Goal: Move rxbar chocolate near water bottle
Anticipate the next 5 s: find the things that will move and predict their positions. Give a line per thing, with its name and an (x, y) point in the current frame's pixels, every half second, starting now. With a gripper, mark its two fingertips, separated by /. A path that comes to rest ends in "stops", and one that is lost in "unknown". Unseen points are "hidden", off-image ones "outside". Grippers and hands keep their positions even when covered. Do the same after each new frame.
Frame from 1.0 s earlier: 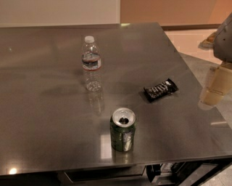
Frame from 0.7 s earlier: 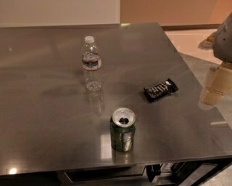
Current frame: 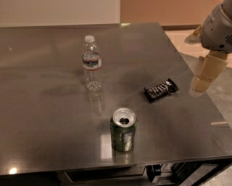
black chocolate rxbar: (161, 90) (161, 90) (161, 90) (161, 90) (161, 90) (161, 90) (161, 90) (161, 90) (161, 91) (158, 92) (152, 92)
robot gripper: (186, 41)/(194, 94) (179, 48)/(189, 97) (172, 55)/(183, 99) (166, 60)/(178, 102) (163, 64)/(175, 104) (160, 67)/(172, 106) (158, 69)/(170, 107) (157, 77)/(165, 102) (159, 83)/(162, 92) (157, 85)/(159, 88) (152, 85)/(154, 88)

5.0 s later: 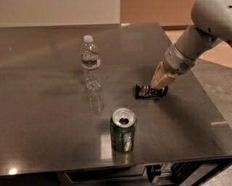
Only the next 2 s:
black chocolate rxbar: (152, 92) (140, 89) (130, 86) (125, 83) (122, 81)
robot gripper: (152, 85)/(154, 88) (140, 82)/(143, 85) (130, 78)/(133, 81) (125, 75)/(127, 78) (123, 73)/(125, 76)

